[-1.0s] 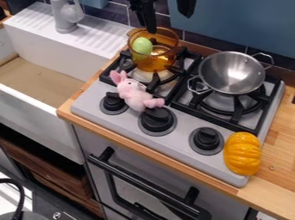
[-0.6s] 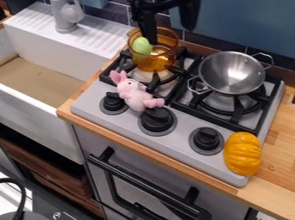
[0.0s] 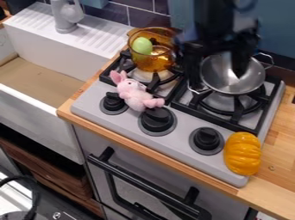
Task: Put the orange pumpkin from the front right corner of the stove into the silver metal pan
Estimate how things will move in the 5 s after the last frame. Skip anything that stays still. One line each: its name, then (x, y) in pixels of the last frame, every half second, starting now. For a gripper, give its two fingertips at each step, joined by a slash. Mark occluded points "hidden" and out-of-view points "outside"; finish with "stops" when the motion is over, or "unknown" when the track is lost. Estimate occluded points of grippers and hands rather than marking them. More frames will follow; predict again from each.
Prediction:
orange toy pumpkin: (242, 153) (242, 153) (242, 153) (242, 153) (242, 154) (241, 154) (249, 144) (255, 125) (242, 77) (245, 65) (242, 71)
black robot gripper: (194, 87)/(239, 77) (229, 122)/(279, 118) (232, 137)/(282, 139) (227, 147)/(274, 151) (224, 154)/(268, 159) (221, 156)/(263, 160) (228, 149)/(271, 150) (232, 132)/(277, 129) (218, 89)/(261, 77) (225, 76)/(262, 66) (225, 80)/(258, 70)

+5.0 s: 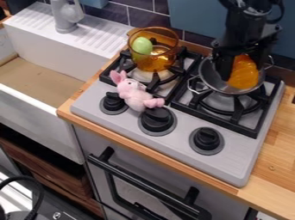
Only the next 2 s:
orange toy pumpkin: (242, 71) (228, 78) stops
black robot gripper: (225, 80)/(258, 70) (223, 73)/(255, 64) (219, 68)/(252, 59) (207, 57)/(243, 47) (189, 42)/(225, 30)

